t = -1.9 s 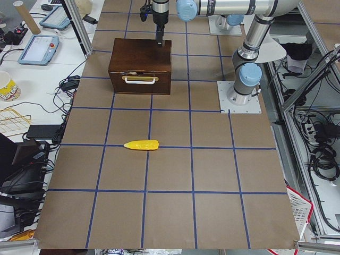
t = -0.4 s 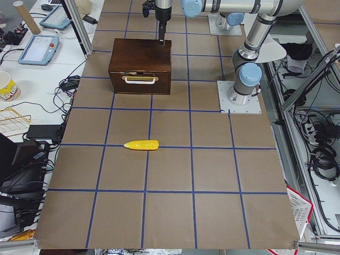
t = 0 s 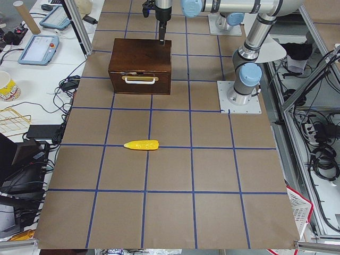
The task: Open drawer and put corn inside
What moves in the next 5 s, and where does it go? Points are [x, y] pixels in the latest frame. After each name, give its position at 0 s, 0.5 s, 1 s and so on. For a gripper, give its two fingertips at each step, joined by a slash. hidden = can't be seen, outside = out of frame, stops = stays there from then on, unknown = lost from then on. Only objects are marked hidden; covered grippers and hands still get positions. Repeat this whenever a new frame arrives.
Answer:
robot's left gripper: [162, 44]/[163, 34] [161, 44]/[163, 34] [158, 48]/[159, 38] [153, 61]/[153, 48] [148, 75]/[148, 60] [140, 85]/[142, 70] [136, 87]/[138, 73] [136, 93]/[138, 78] [137, 95]/[139, 81] stops

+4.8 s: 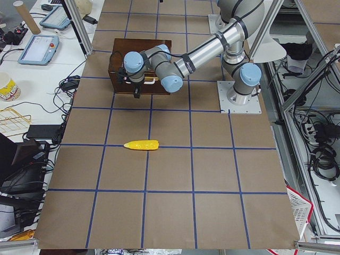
robot's left gripper: [138, 95]/[140, 81] [138, 95]/[140, 80] [139, 95]/[140, 81] [139, 96]/[141, 81] [139, 97]/[141, 82] [138, 97]/[140, 83] [138, 98]/[140, 84] [138, 99]/[140, 85] [138, 101]/[139, 86] [138, 103]/[140, 89] [138, 105]/[140, 91]

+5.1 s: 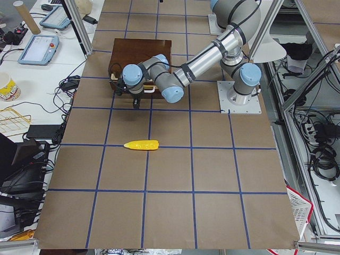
robot's left gripper: [138, 106]/[140, 91] [139, 109]/[140, 94] [138, 110]/[140, 95] [139, 113]/[141, 98] [138, 114]/[141, 99] [139, 118]/[142, 103] [137, 120]/[139, 104] [142, 130]/[141, 115] [143, 143]/[142, 128] [143, 149]/[142, 135] [144, 150]/[143, 139]

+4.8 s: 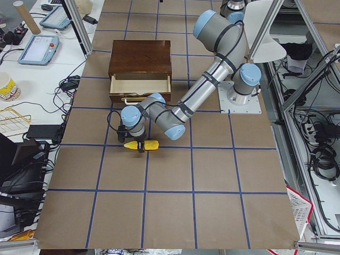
yellow corn cob: [142, 145] [141, 143] [139, 133] [135, 110] [130, 86] [131, 78] [134, 82] [137, 85] [137, 87] stops
robot's left gripper: [143, 151]/[143, 137] [143, 147]/[143, 141] [140, 141]/[140, 136] [135, 119]/[135, 113] [131, 90]/[131, 86] [131, 77]/[131, 73] [135, 83]/[135, 80] [139, 88]/[139, 84] [138, 89]/[138, 83] [137, 90]/[137, 77] [138, 82]/[138, 69]

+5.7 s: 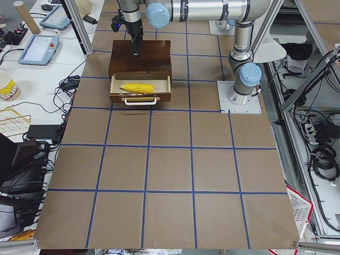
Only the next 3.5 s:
robot's left gripper: [138, 55]/[142, 45] [144, 41]/[148, 31] [149, 37]/[152, 27] [149, 44]/[152, 34] [149, 49]/[151, 39] [151, 49]/[153, 39] stops

